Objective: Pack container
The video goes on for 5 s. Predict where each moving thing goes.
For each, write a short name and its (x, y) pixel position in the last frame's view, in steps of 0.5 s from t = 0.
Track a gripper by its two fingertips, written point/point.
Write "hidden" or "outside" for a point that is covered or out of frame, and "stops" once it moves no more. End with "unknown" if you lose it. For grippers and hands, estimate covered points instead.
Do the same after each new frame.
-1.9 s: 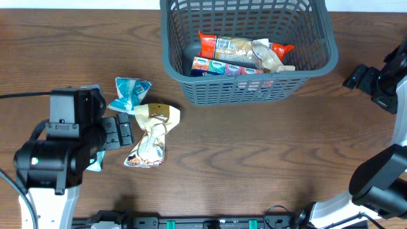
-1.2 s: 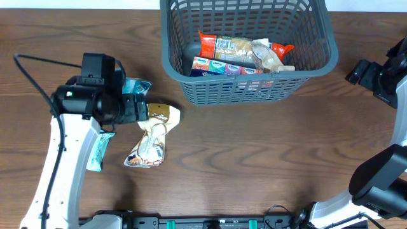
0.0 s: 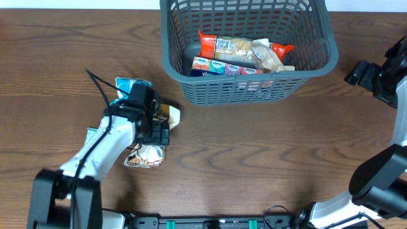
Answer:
beige and brown pouch: (153, 135) (153, 135) (152, 133) (149, 132) (147, 114) (148, 72) (150, 31) (183, 16) (234, 32) (237, 50) (237, 52)
robot's left gripper: (139, 134)/(167, 136) (143, 136)/(168, 137) (155, 136)/(156, 136) (152, 133)/(153, 133) (143, 109)/(144, 109) (140, 77)/(140, 77) (145, 24)/(146, 24) (179, 5)/(180, 6) (228, 27)/(228, 27) (229, 45)/(230, 46) (217, 41)/(231, 59)

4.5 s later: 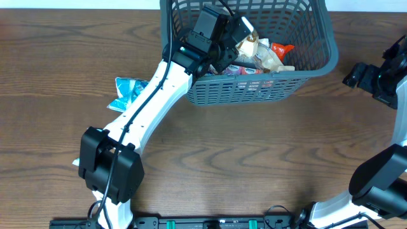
bright blue snack bag: (130, 96) (130, 96) (130, 96) (130, 96) (130, 96) (130, 96) (130, 96) (130, 96) (130, 96) (130, 97) (117, 69)
robot's left gripper: (229, 45)/(230, 46) (217, 41)/(231, 59) (186, 20)/(207, 42) (69, 41)/(108, 51) (94, 60)/(124, 66) (117, 73)/(143, 79) (118, 97)/(142, 101) (119, 94)/(143, 97) (124, 96)/(139, 98) (128, 99)/(133, 100) (114, 73)/(118, 73)

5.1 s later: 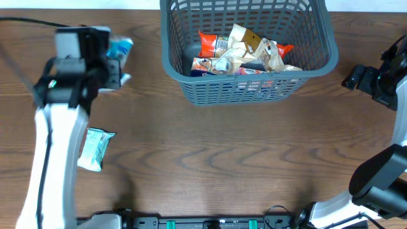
bright blue snack bag: (114, 64) (135, 39) (207, 43) (219, 40) (232, 37) (220, 50) (205, 62) stops
robot's left gripper: (108, 64)/(111, 65) (132, 44)/(135, 45) (198, 51)/(200, 53) (222, 18)/(223, 19) (229, 28)/(230, 29) (216, 57)/(217, 58) (210, 42)/(217, 61) (193, 7)/(207, 32) (53, 38)/(94, 48) (51, 111)/(90, 107) (74, 142)/(106, 135)

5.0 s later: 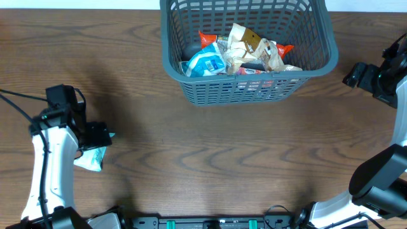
pale teal packet: (94, 149) (94, 149) (94, 149) (94, 149) (98, 132) (104, 108) (109, 84) (145, 33) (198, 25) (234, 34) (228, 40)
robot's left gripper: (73, 143)/(105, 136) (81, 141)/(112, 140) (80, 147)/(110, 148) (84, 147)/(112, 147) (99, 143)/(102, 143) (105, 138)/(108, 138) (106, 83)/(110, 83) (135, 20)/(139, 22) (217, 21)/(219, 25) (221, 39)/(223, 43) (214, 36)/(222, 54)

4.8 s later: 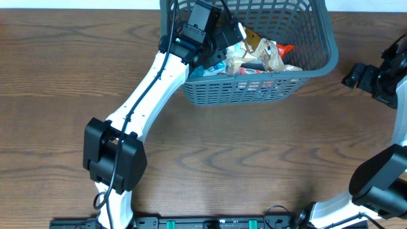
beige and brown pouch: (237, 52) (237, 52) (231, 52) (219, 53) stops
bright blue snack bag: (205, 62) (205, 62) (199, 63) (186, 64) stops
pale teal packet: (229, 41) (226, 38) (218, 36) (205, 37) stops
gray plastic basket: (247, 46) (247, 46) (238, 46) (224, 47) stops
robot's left gripper: (217, 40)/(220, 47) (206, 32)/(221, 60) (179, 8)/(203, 33) outside/(192, 20) (167, 10)/(193, 33) (193, 17)/(214, 45) (150, 1)/(177, 27) (85, 2)/(123, 22) (49, 6)/(93, 14) (50, 57)/(92, 52) (68, 105)/(106, 98)
robot's right gripper: (350, 83)/(382, 97) (352, 79)/(383, 93) (361, 53)/(394, 65) (370, 35)/(406, 46) (369, 36)/(406, 48) (367, 39)/(404, 50) (363, 36)/(400, 45) (352, 35)/(390, 38) (358, 39)/(401, 41) (354, 75)/(396, 79) (321, 121)/(359, 125)

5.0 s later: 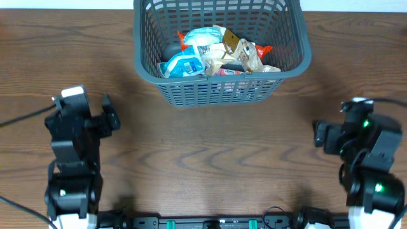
robot's left gripper: (68, 105)/(106, 98) (77, 113)/(114, 109) stops
robot's right gripper: (321, 121)/(359, 125) (298, 142)/(332, 139) (294, 142)/(331, 138) (294, 142)/(331, 138) (294, 124)/(332, 120) (291, 116)/(328, 113) (285, 120)/(321, 117) (281, 131)/(315, 128) (284, 129)/(319, 126) (296, 125)/(331, 129) (297, 125)/(332, 129)

